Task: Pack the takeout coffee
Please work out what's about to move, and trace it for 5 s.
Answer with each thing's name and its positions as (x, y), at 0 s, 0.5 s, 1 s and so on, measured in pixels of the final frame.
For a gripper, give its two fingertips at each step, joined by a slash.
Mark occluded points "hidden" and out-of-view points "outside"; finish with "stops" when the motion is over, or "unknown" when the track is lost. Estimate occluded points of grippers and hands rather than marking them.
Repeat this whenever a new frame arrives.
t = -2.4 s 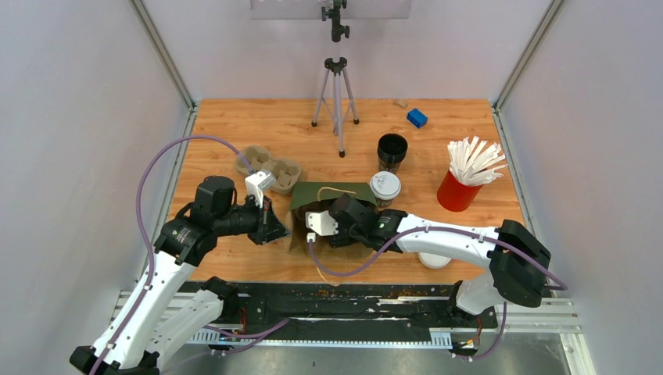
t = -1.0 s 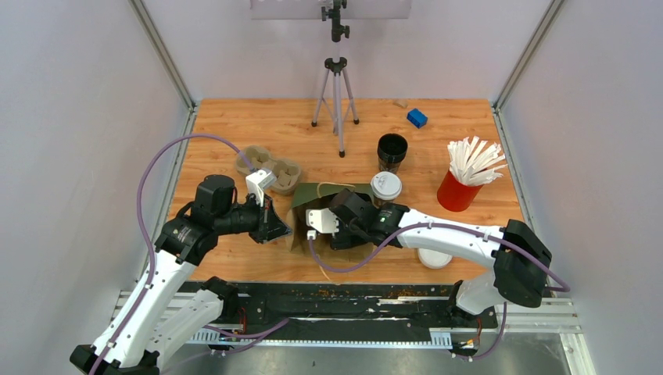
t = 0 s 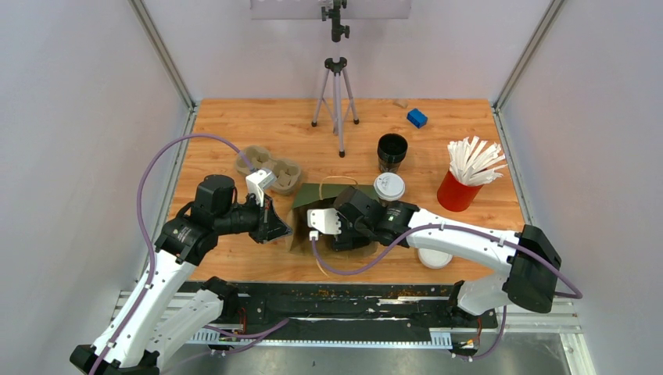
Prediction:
robot's right gripper: (352, 231)/(350, 202) (350, 233)/(350, 201) (347, 230)/(347, 202) (348, 223)/(348, 215) (348, 215)/(349, 210) (350, 212)/(351, 207) (351, 217)/(352, 208) (344, 224)/(345, 205) (332, 212)/(337, 189) (337, 147)/(369, 116) (394, 141)/(426, 129)

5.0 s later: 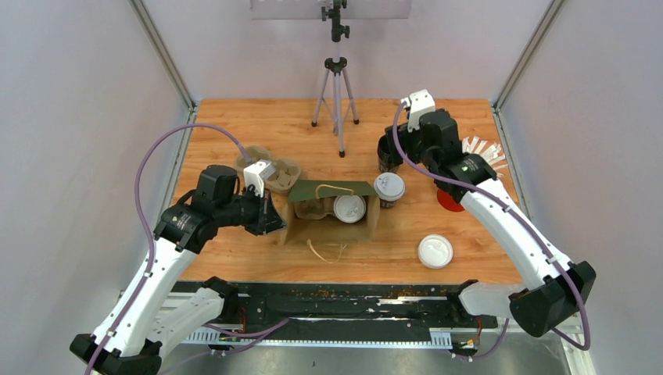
coffee cup with white lid: (388, 191) (388, 191) (388, 191) (388, 191) (388, 191) (388, 191) (388, 191) (393, 188) (399, 187) (385, 193) (347, 206)
robot's right gripper: (394, 147)/(426, 136) (381, 186)/(407, 175) (378, 190)/(402, 179) (377, 190)/(401, 180) (376, 189)/(401, 178) (377, 190)/(401, 179) (378, 190)/(401, 179) (385, 188)/(407, 178) (397, 187)/(421, 172) (383, 206)/(402, 182) (344, 220)/(356, 188)

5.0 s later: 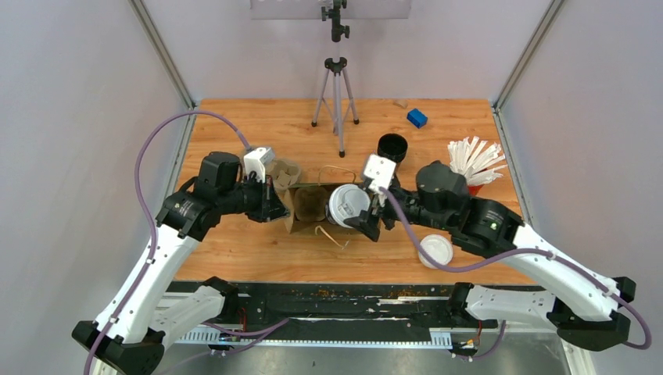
coffee cup with white lid: (348, 205) (328, 211) (318, 212) stops
robot's right gripper: (345, 219)/(357, 188) (328, 227)/(329, 196) (320, 231)/(314, 203) (319, 228)/(311, 202) (318, 227)/(309, 202) (319, 226)/(311, 202) (320, 223)/(312, 199) stops

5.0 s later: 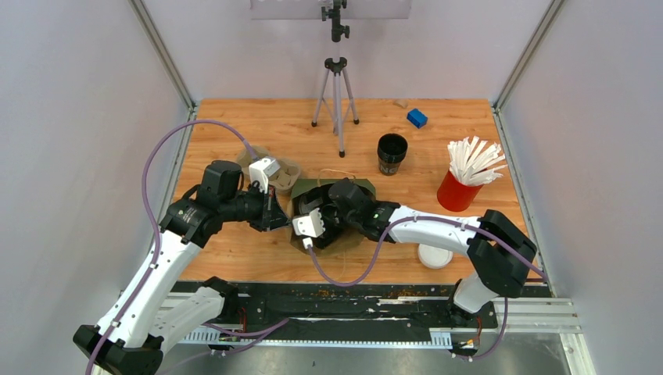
robot's right gripper: (319, 222)/(311, 193) (323, 223)/(315, 195) (324, 225)/(316, 197) (321, 221)/(315, 195) (318, 215)/(316, 209) (315, 215)/(314, 211) (309, 212)/(309, 209) (309, 210)/(309, 207) (312, 206)/(312, 203) stops

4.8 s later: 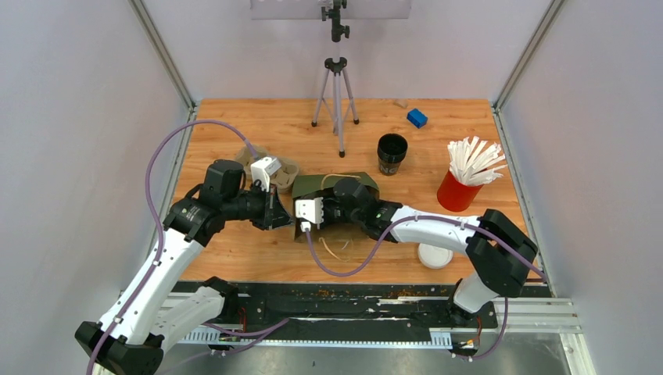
robot's left gripper: (294, 221)/(294, 221) (297, 220)/(297, 220) (302, 217)/(302, 217) (304, 216)/(304, 216) (303, 215)/(303, 215) (300, 211)/(302, 211) (294, 195)/(299, 195) (272, 181)/(296, 187) (256, 186)/(283, 193) (251, 192)/(279, 200) (251, 192)/(279, 200)
robot's right gripper: (315, 204)/(315, 201) (325, 214)/(325, 210) (333, 221)/(333, 217) (338, 221)/(338, 216) (336, 202)/(336, 197) (336, 187)/(338, 181) (338, 169)/(345, 158) (361, 137)/(382, 125) (434, 154)/(460, 150) (466, 164)/(480, 165) (467, 172)/(477, 172)

